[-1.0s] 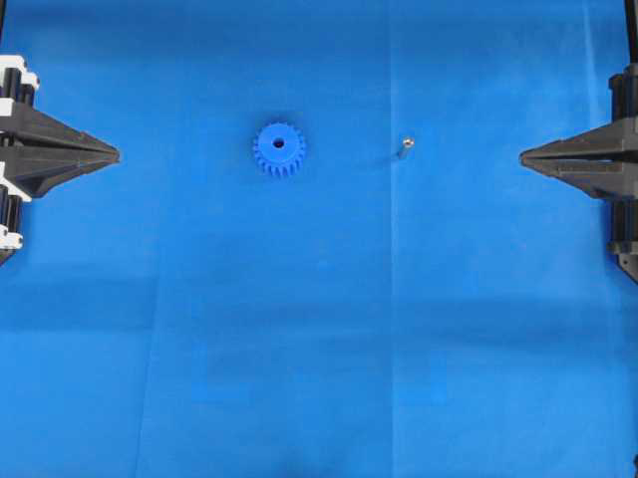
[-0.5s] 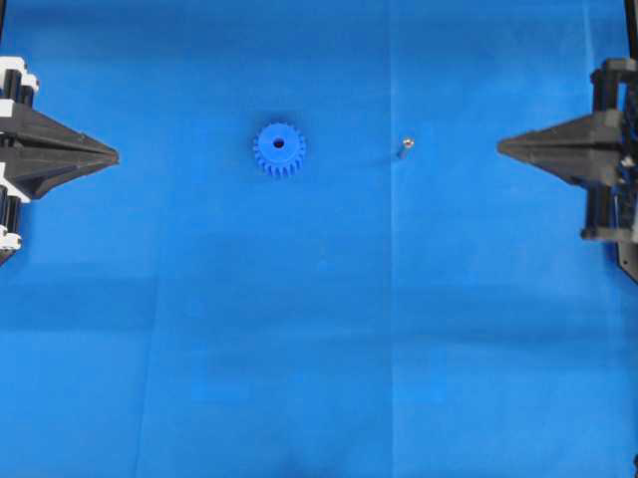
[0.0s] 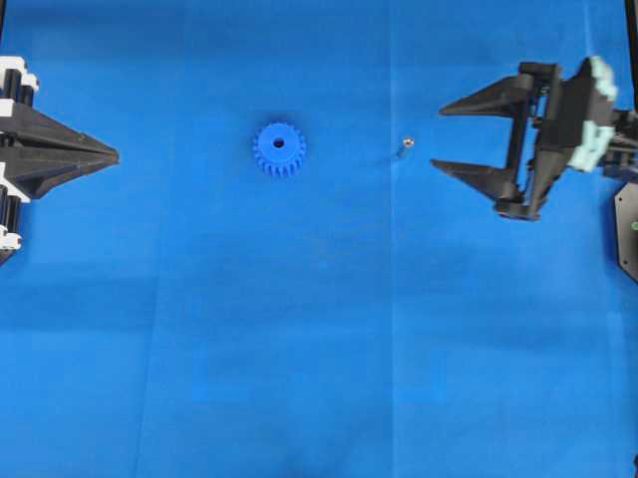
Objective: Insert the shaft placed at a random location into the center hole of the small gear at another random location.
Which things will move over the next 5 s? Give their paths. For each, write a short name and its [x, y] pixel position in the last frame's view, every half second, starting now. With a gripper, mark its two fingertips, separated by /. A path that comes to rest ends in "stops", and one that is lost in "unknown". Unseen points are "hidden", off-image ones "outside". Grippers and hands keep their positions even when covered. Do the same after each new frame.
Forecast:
small metal shaft: [406, 147] [406, 147] [406, 147] [409, 141] [411, 136] [410, 133] [372, 130] [306, 130] [279, 129] [277, 134] [279, 138]
robot's right gripper: [427, 168]/[439, 111] [396, 160]/[414, 117] [389, 161]/[405, 123] [396, 146]/[398, 141] [397, 145]/[399, 140] [399, 139]/[401, 134] [361, 134]/[363, 129] [286, 133]/[288, 128] [260, 129]/[261, 124] [262, 138]/[264, 133] [264, 139]/[265, 134]

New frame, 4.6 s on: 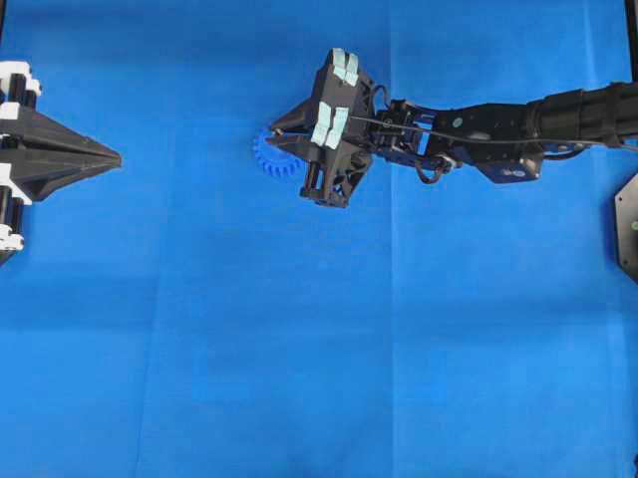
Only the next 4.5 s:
robot's right gripper: [263, 138]/[264, 133] [264, 139]/[266, 134] [266, 142]/[267, 137] [266, 143]/[268, 137] [258, 163]/[274, 117] [250, 147]/[267, 98] [251, 137]/[269, 86] [302, 152]/[318, 99] [358, 159]/[372, 106] [366, 159]/[380, 106]

